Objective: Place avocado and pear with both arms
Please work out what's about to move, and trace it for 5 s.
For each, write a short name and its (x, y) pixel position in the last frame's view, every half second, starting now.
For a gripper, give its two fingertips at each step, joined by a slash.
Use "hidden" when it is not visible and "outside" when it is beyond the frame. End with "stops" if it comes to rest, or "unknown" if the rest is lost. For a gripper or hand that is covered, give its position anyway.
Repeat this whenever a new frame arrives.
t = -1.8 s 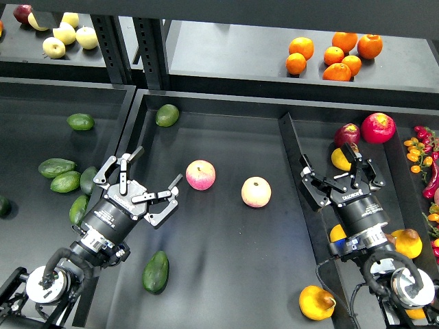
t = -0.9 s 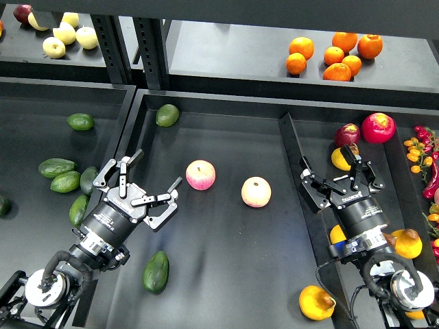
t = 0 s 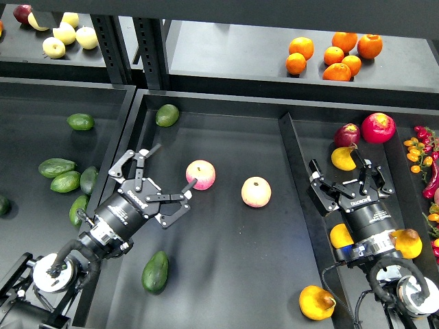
left gripper: (160, 145)/(196, 180) (174, 156)/(192, 200) (200, 182)/(187, 224) (200, 209)/(168, 232) (201, 237)/(160, 244) (191, 248)/(148, 249) (181, 259)/(135, 254) (174, 263)/(128, 258) (175, 265)/(129, 261) (177, 270)/(131, 267) (178, 277)/(132, 276)
right gripper: (313, 160)/(355, 150) (318, 154)/(361, 145) (319, 146)/(362, 137) (320, 137)/(363, 127) (320, 129)/(363, 120) stops

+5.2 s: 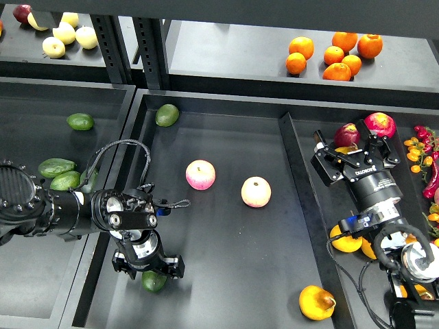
green avocado: (156, 272) (150, 273) (170, 224) (160, 188) (80, 171) (50, 206) (57, 225) (58, 232) (58, 234) (62, 236) (62, 236)
left gripper: (178, 279)/(132, 279) (162, 276)/(138, 277) (182, 224)/(159, 228) (171, 186)/(148, 192) (92, 165)/(70, 175) (61, 200)/(39, 213) (68, 220)/(46, 233) (70, 227)/(48, 241) (70, 229)/(48, 243) (78, 214)/(49, 233) (88, 170)/(59, 201)

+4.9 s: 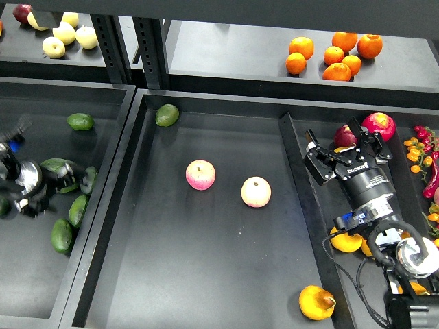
left gripper: (85, 181)/(52, 210) (103, 117)/(97, 157) (134, 103)/(144, 145) (150, 108)/(178, 143) (129, 125)/(165, 151) (115, 151)/(152, 171) (95, 146)/(135, 163) (90, 154)/(130, 171) stops
right gripper: (309, 130)/(352, 118) (310, 132)/(353, 119) (317, 134)/(360, 119) (310, 152)/(350, 127) (310, 173)/(331, 130) (305, 209)/(302, 160) (322, 245)/(299, 206) (342, 272)/(306, 248) (352, 284)/(312, 273) (348, 296)/(308, 289) (341, 303)/(308, 298)

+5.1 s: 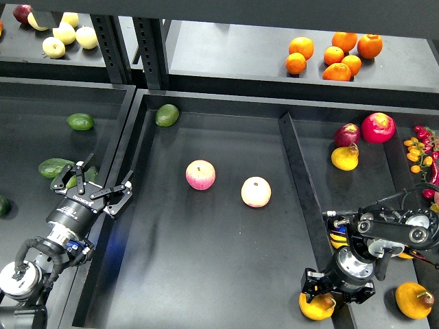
yellow pear: (317, 303) (315, 304) (296, 273) (344, 259) (373, 270) (379, 282) (379, 294) (378, 305) stops
left gripper: (93, 155)/(132, 171) (93, 155)/(132, 171) (93, 155)/(133, 172) (95, 156)/(134, 174) (96, 157)/(135, 174) (96, 157)/(135, 174) (96, 157)/(135, 174) (96, 157)/(135, 174) (96, 157)/(135, 175) (97, 159)/(136, 177) (111, 167)/(147, 187)
right gripper: (340, 304)/(308, 300) (335, 305)/(311, 303) (313, 278)/(294, 269) (359, 268)/(342, 254) (387, 280)/(371, 264) (393, 292)/(376, 276) (392, 304)/(374, 287) (392, 317)/(371, 298) (412, 305)/(378, 273) (390, 277)/(366, 236) (339, 230)/(337, 190)

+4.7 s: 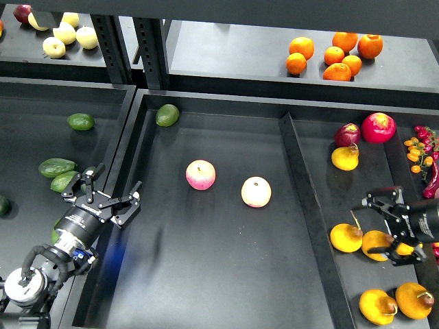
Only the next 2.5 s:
left gripper: (103, 164)/(141, 182) (115, 169)/(151, 189) (127, 174)/(162, 196) (135, 180)/(169, 204) (144, 186)/(176, 212) (148, 167)/(181, 193)
right gripper: (368, 252)/(353, 208) (322, 217)/(329, 180) (276, 183)/(305, 152) (272, 176)/(311, 153) (270, 190)/(309, 168) (267, 182)/(305, 159)

